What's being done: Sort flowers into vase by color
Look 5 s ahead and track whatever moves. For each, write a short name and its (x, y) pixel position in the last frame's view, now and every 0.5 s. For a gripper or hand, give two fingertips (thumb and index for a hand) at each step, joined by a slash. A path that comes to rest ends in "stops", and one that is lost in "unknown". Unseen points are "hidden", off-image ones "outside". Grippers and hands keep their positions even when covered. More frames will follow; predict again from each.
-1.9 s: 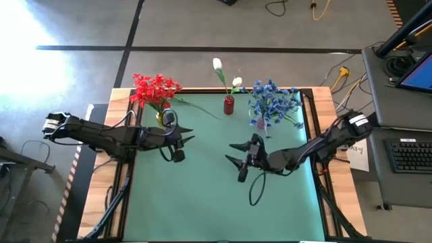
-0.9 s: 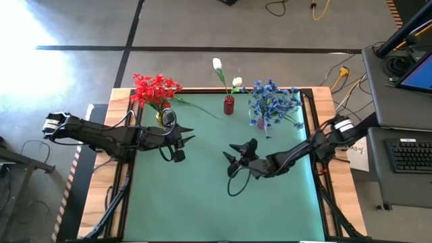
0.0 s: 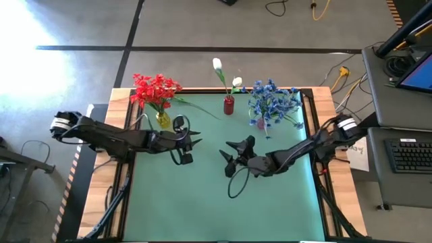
robot's left gripper: (200, 134)/(201, 139) (203, 130)/(205, 134) (200, 128)/(203, 131) (204, 133)/(207, 136) (207, 128)/(211, 130) (208, 122)/(211, 123) (205, 113)/(208, 114) (202, 108)/(206, 109) (199, 103)/(202, 104) stops
robot's right gripper: (220, 150)/(225, 143) (225, 146)/(230, 137) (233, 135)/(239, 125) stops

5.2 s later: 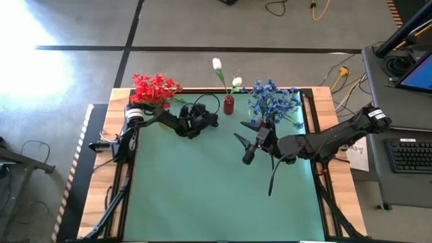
white tulip with green stem: (192, 105) (192, 105) (191, 107) (193, 113) (196, 122) stops
robot's left gripper: (199, 105)/(203, 106) (200, 107)/(203, 108) (199, 109)/(202, 111) (202, 116)/(205, 118) (207, 128)/(210, 130) (207, 132)/(210, 135) (203, 150)/(205, 154) (181, 195)/(180, 200) (174, 196)/(173, 202) (173, 190)/(172, 195) (167, 170)/(168, 175)
robot's right gripper: (234, 132)/(240, 123) (234, 132)/(240, 123) (234, 132)/(240, 123) (234, 132)/(240, 123) (234, 132)/(240, 123) (236, 137)/(241, 127) (230, 151)/(235, 140) (219, 166)/(224, 157) (202, 160)/(208, 151) (192, 139)/(198, 131) (193, 133)/(197, 126)

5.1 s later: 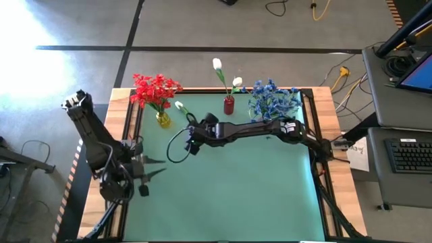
white tulip with green stem: (194, 124) (194, 124) (194, 124) (194, 124) (194, 124) (194, 126) (195, 130) (202, 145) (204, 149) stops
robot's left gripper: (166, 165)/(167, 170) (160, 148)/(161, 153) stops
robot's right gripper: (193, 134)/(198, 126) (196, 130)/(200, 125) (197, 128)/(201, 124) (197, 130)/(202, 125) (198, 134)/(203, 129) (200, 136)/(202, 133) (202, 138)/(202, 137) (213, 149)/(213, 148) (214, 159)/(215, 156) (211, 160)/(214, 151) (201, 156)/(204, 146)

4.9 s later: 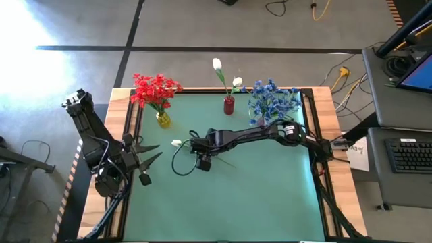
white tulip with green stem: (205, 153) (205, 153) (205, 153) (204, 153) (202, 154) (205, 154) (213, 159) (215, 162) (213, 163) (211, 165) (208, 168)
robot's left gripper: (160, 147)/(162, 152) (160, 147)/(162, 152) (160, 147)/(162, 152) (160, 147)/(162, 152) (160, 147)/(162, 152) (160, 147)/(162, 153) (176, 188)/(175, 192) (195, 178)/(194, 182) (192, 163)/(192, 168) (202, 164)/(202, 172) (203, 159)/(204, 172)
robot's right gripper: (203, 157)/(206, 147) (197, 155)/(200, 146) (199, 155)/(202, 147) (200, 153)/(202, 149) (200, 151)/(200, 150) (206, 152)/(206, 152) (215, 158)/(215, 158) (218, 160)/(218, 160) (216, 161)/(216, 161) (207, 164)/(207, 164) (206, 165)/(206, 164)

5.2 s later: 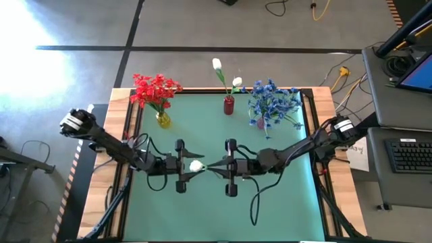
white tulip with green stem: (207, 169) (207, 169) (207, 169) (205, 168) (206, 167) (206, 167) (205, 169) (206, 167) (209, 159) (209, 159) (217, 139)
robot's left gripper: (204, 158)/(205, 171) (214, 161)/(215, 173) (215, 162)/(216, 172) (216, 167)/(216, 168) (215, 167)/(215, 167) (209, 164)/(209, 164) (206, 158)/(206, 158) (206, 157)/(206, 157) (206, 158)/(206, 158) (206, 155)/(207, 160) (203, 151)/(206, 164)
robot's right gripper: (206, 167)/(206, 167) (206, 167)/(206, 167) (206, 167)/(206, 167) (206, 167)/(206, 167) (206, 167)/(206, 167) (205, 166)/(206, 163) (208, 163)/(210, 152) (200, 165)/(201, 154) (201, 159)/(201, 159) (201, 159)/(201, 159) (211, 136)/(211, 136)

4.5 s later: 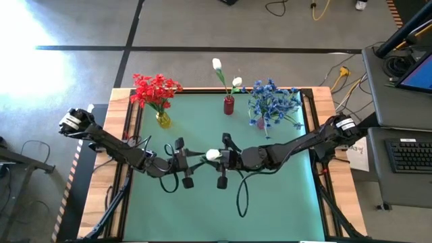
white tulip with green stem: (209, 159) (217, 139) (230, 92) (233, 75) (232, 75) (231, 76) (230, 78) (228, 81) (228, 81) (228, 81) (231, 83)
human hand: outside outside outside (323, 20)/(324, 25) (262, 34)/(264, 38) (198, 51)/(203, 55) (137, 56)/(144, 61) (76, 64)/(82, 68) (6, 89)/(11, 92) outside outside
robot's left gripper: (206, 155)/(207, 160) (203, 151)/(206, 164) (200, 148)/(203, 161) (199, 149)/(202, 161) (198, 147)/(202, 159) (194, 142)/(199, 154) stops
robot's right gripper: (201, 159)/(201, 159) (211, 136)/(211, 136) (221, 88)/(222, 88) (230, 67)/(230, 67) (228, 68)/(228, 68) (228, 68)/(228, 68) (229, 69)/(229, 68) (227, 72)/(227, 72) stops

